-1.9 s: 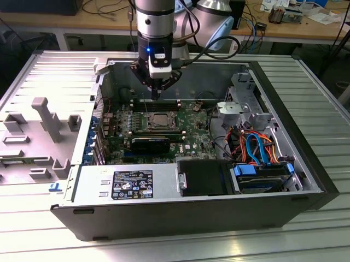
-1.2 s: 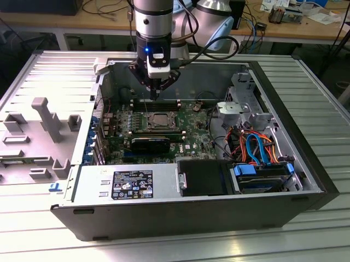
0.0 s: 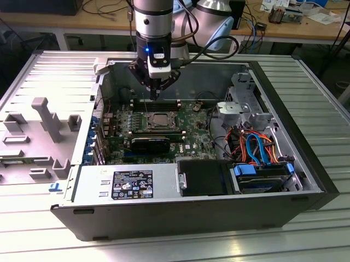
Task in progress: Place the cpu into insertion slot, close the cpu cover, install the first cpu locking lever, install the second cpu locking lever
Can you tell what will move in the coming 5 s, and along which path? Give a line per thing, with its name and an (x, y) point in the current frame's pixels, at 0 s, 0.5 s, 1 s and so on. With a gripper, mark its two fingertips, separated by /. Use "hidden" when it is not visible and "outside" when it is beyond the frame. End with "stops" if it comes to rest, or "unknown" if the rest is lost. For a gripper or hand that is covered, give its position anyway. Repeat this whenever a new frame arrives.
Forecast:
gripper: (155, 99)/(155, 99) (155, 99)/(155, 99) (152, 99)/(151, 99) (150, 99)/(150, 99) (149, 100)/(149, 100) (144, 100)/(144, 100) (140, 101)/(139, 101) (139, 102)/(139, 102) (139, 102)/(139, 102) (138, 101)/(138, 101) (138, 99)/(138, 99)

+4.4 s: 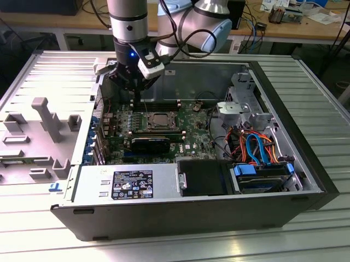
metal CPU locking lever: (145, 103) (145, 103) (145, 103) (145, 103) (145, 103) (147, 103) (147, 103) (148, 103) (148, 103) (153, 105) (156, 106)
gripper: (138, 102)/(138, 102) (138, 99)/(138, 99) (138, 99)/(138, 99) (138, 99)/(138, 99) (140, 99)/(139, 99) (143, 99)/(143, 99) (145, 99)/(144, 99) stops

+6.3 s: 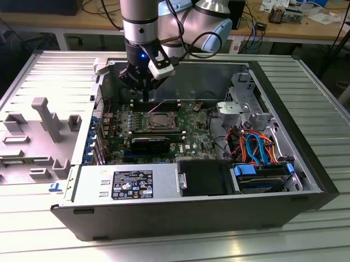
gripper: (146, 100)/(146, 100) (146, 100)/(146, 100) (146, 101)/(146, 101) (148, 102)/(148, 102) (150, 104)/(150, 104) (153, 104)/(153, 104) (154, 105)/(154, 105) (156, 105)/(155, 105) (156, 105)/(156, 105) (158, 105)/(157, 105) (160, 106)/(159, 106)

